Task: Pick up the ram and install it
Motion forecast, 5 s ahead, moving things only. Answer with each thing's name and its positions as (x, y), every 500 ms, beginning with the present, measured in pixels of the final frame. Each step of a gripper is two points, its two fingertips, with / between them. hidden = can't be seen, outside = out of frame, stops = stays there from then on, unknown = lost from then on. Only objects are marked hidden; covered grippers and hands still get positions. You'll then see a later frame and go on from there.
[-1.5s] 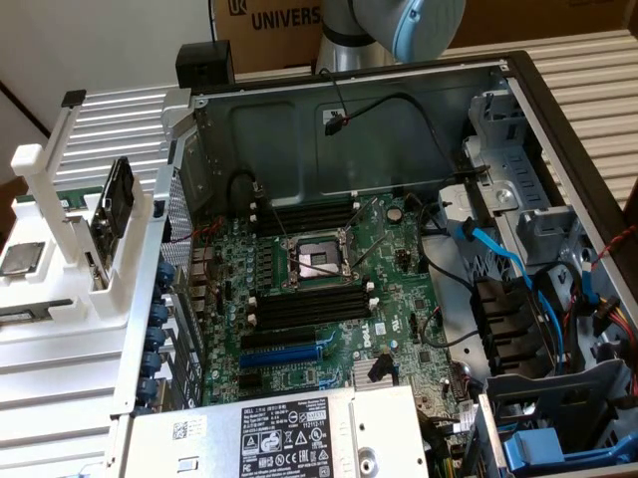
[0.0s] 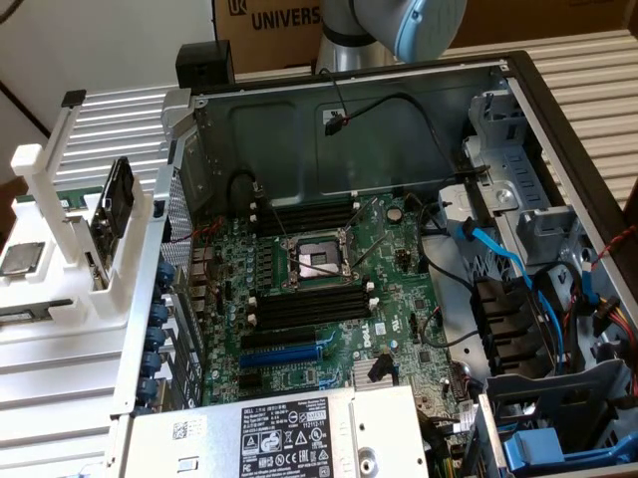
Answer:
black robot gripper: outside outside outside (2, 304)/(7, 289) (9, 303)/(15, 288) (17, 303)/(22, 287) (21, 303)/(26, 287) (23, 304)/(28, 287) (22, 306)/(27, 290) (24, 313)/(29, 296) (27, 317)/(31, 300)

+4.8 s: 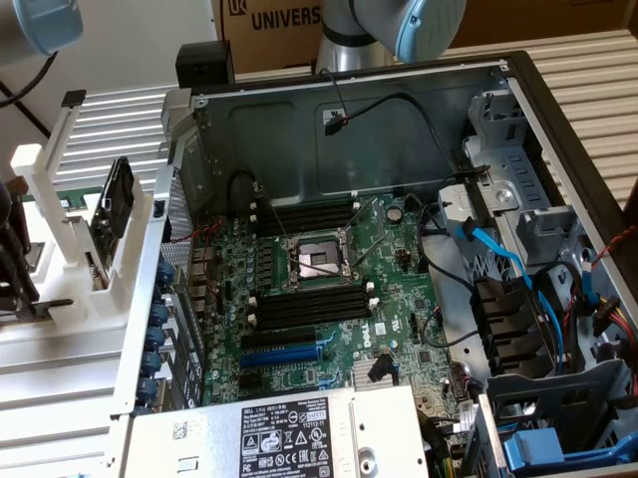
green RAM stick: (16, 312) (16, 312) (16, 312) (16, 312) (16, 311) (17, 310) (15, 305) (9, 295) (4, 281) (0, 265) (0, 248)
black robot gripper: (26, 317)/(30, 300) (28, 318)/(32, 301) (30, 319)/(34, 301) (31, 319)/(35, 302) (31, 317)/(34, 303) (32, 313)/(33, 306) (29, 306)/(30, 300) (20, 293)/(21, 287) (11, 279)/(12, 273) (4, 267)/(5, 261) outside

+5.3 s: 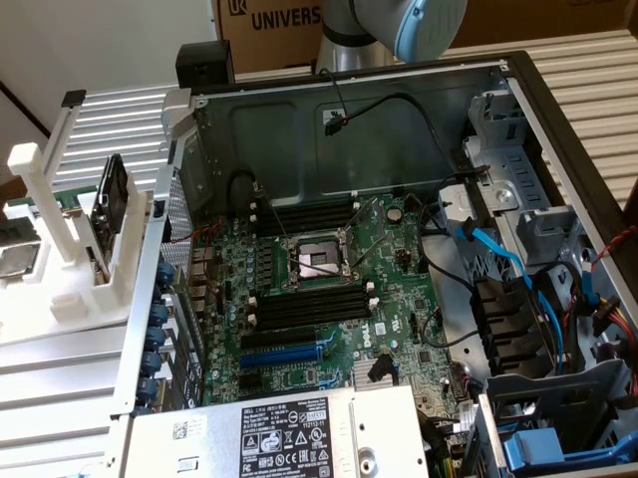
green RAM stick: (0, 237) (0, 219) (0, 200) (0, 181) (0, 175) (0, 169) (0, 163) (0, 154) (7, 149) (20, 139) (38, 127)
black robot gripper: outside outside outside outside outside outside outside (4, 149)/(6, 144) (18, 144)/(20, 139) (35, 135)/(37, 130) (53, 123)/(55, 118)

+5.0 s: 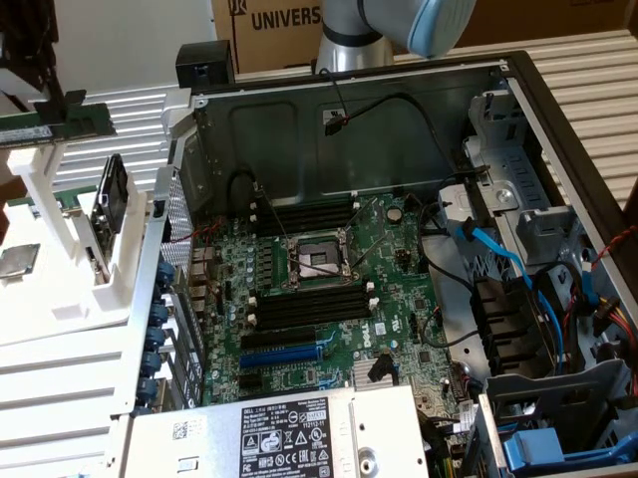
green RAM stick: (38, 127) (63, 124) (88, 121) (114, 117) (137, 115) (161, 114) (192, 116) (226, 119) (255, 130) (272, 150) (275, 154)
black robot gripper: (53, 123)/(55, 118) (78, 120)/(79, 115) (103, 117)/(104, 112) (128, 114)/(129, 109) (152, 111)/(153, 106) (177, 109)/(178, 104) (209, 111)/(210, 106) (243, 115)/(244, 110) (272, 126)/(273, 121) (290, 146)/(291, 141) (293, 150)/(294, 145)

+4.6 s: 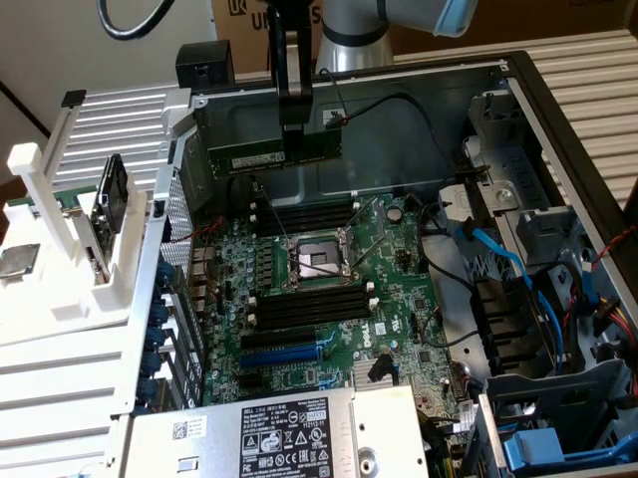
green RAM stick: (275, 154) (275, 154) (275, 154) (276, 155) (278, 159) (284, 167) (288, 172) (299, 183) (304, 193) (305, 202) (306, 208)
black robot gripper: (293, 150)/(294, 145) (293, 150)/(294, 145) (293, 150)/(294, 145) (294, 151)/(295, 147) (296, 156)/(297, 151) (302, 164)/(303, 159) (305, 170)/(306, 165) (316, 180)/(317, 175) (321, 190)/(322, 185) (322, 199)/(323, 194) (323, 205)/(324, 200)

